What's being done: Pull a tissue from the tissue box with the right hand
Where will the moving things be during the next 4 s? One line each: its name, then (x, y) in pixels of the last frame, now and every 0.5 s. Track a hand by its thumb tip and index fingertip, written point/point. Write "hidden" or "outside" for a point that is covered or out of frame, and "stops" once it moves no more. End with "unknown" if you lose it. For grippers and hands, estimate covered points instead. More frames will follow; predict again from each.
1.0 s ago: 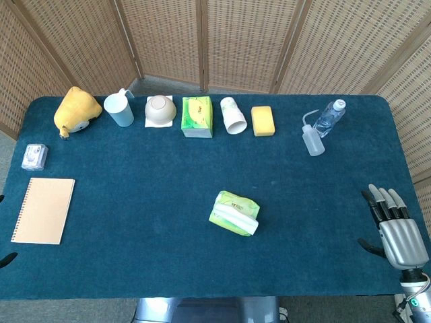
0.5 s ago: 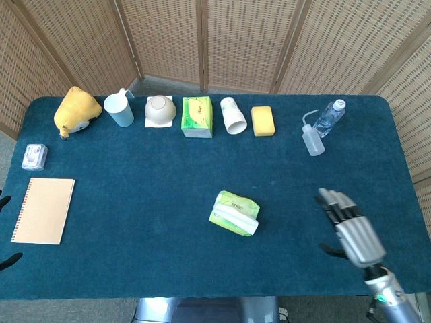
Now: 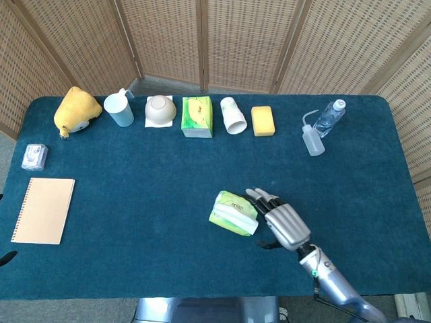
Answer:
white tissue: (236, 218) (236, 218) (235, 216) (234, 206) (221, 197) (189, 210) (170, 221) (159, 223) (154, 222)
right robot hand: (259, 244)/(243, 196) (243, 238)/(227, 198) (239, 222)/(232, 203) (238, 209)/(236, 200) (226, 201)/(224, 191) (194, 213)/(191, 203) (179, 223)/(172, 209) (189, 228)/(172, 195) (242, 221)/(226, 175)

